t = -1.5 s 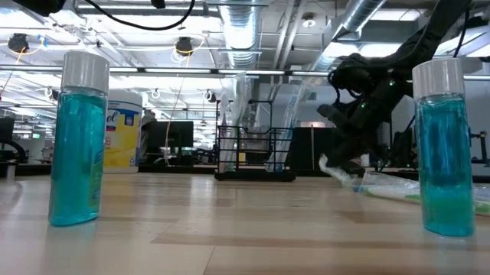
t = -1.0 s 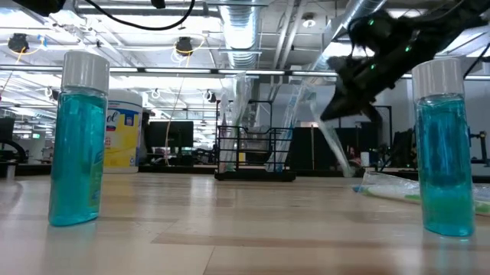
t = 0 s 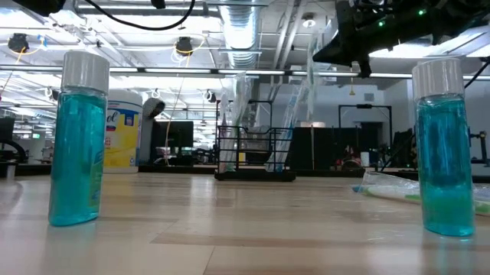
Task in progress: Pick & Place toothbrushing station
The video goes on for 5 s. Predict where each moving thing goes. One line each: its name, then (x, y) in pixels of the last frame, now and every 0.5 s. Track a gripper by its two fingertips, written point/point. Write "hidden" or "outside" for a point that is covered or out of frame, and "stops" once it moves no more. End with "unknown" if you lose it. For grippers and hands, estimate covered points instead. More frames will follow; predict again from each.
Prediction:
white toothbrush in plastic wrapper: (311, 78) (298, 81) (285, 84) (282, 93) (280, 102) (277, 112) (277, 113) (278, 115) (281, 126) (281, 132) (279, 132)
robot's right gripper: (313, 58)/(313, 58) (296, 58)/(296, 58) (286, 63)/(286, 63) (282, 73)/(282, 73) (276, 83)/(276, 83) (276, 88)/(276, 88) (276, 89)/(276, 89) (274, 88)/(276, 90) (282, 82)/(285, 85) (277, 70)/(281, 76) (284, 74)/(287, 78)

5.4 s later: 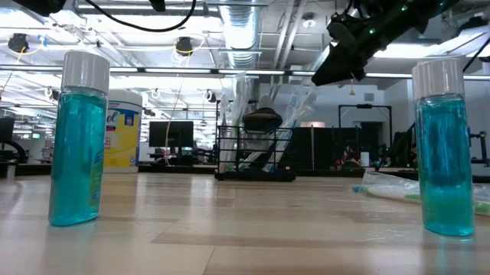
blue toothbrush in plastic wrapper: (289, 128) (289, 128) (289, 128) (288, 127) (286, 126) (284, 125) (282, 125) stops
robot's right gripper: (312, 81)/(315, 84) (311, 105)/(314, 107) (307, 105)/(309, 108) (303, 114)/(305, 115) (302, 108)/(302, 108) (292, 83)/(292, 83) (283, 92)/(283, 92) (275, 85)/(275, 85) (279, 88)/(279, 88) (279, 87)/(281, 90) (286, 74)/(289, 79)

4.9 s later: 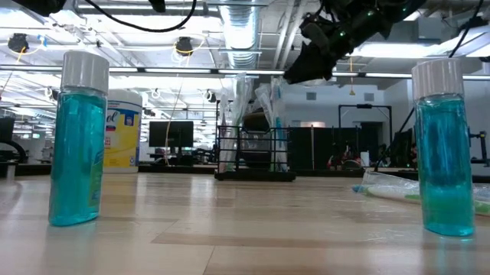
robot's right gripper: (284, 77)/(287, 81) (299, 59)/(300, 65) (330, 36)/(327, 49) outside/(359, 19) (391, 37)/(368, 50) (410, 11)/(376, 30) outside/(400, 15) outside outside outside/(405, 26) outside/(405, 35)

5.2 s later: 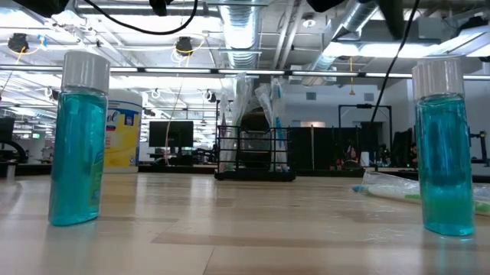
blue mouthwash bottle: (443, 147) (443, 147) (443, 147) (443, 147) (443, 147) (443, 147) (443, 147) (443, 147) (446, 147) (405, 116) (317, 74)
robot's right gripper: (483, 6)/(398, 38) (468, 38)/(397, 59) (465, 39)/(402, 58) (473, 37)/(401, 60) outside/(409, 92) (481, 69)/(399, 88) (474, 108)/(400, 119) (469, 130)/(401, 136) (457, 138)/(416, 141) (419, 88)/(388, 95) (308, 70)/(298, 76)

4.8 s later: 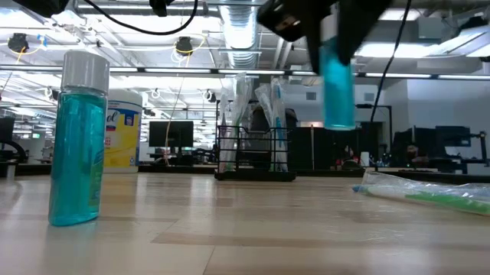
blue mouthwash bottle: (337, 73) (287, 76) (280, 80) (273, 85) (266, 89) (263, 93) (259, 95) (261, 97) (259, 109) (258, 113) (255, 116)
robot's right gripper: (336, 67)/(320, 73) (284, 72)/(278, 76) (265, 73)/(262, 77) (264, 88)/(263, 90) (261, 90)/(261, 92) (259, 97)/(258, 99) (254, 95)/(253, 97) (258, 98)/(256, 99) (259, 107)/(256, 107) (256, 117)/(253, 118) (250, 117)/(248, 118)

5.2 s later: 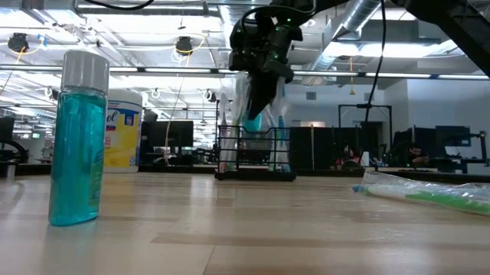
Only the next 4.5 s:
white toothbrush in plastic wrapper: (273, 127) (273, 128) (273, 129) (273, 137) (273, 141) stops
blue mouthwash bottle: (253, 118) (254, 132) (255, 142) (254, 146) stops
robot's right gripper: (250, 117)/(248, 118) (250, 131)/(247, 132) (250, 131)/(247, 132) (250, 122)/(247, 123) (257, 106)/(254, 110) (267, 81)/(266, 85) (277, 83)/(277, 86) (294, 106)/(295, 109) (298, 110)/(298, 111) (297, 113)/(297, 115)

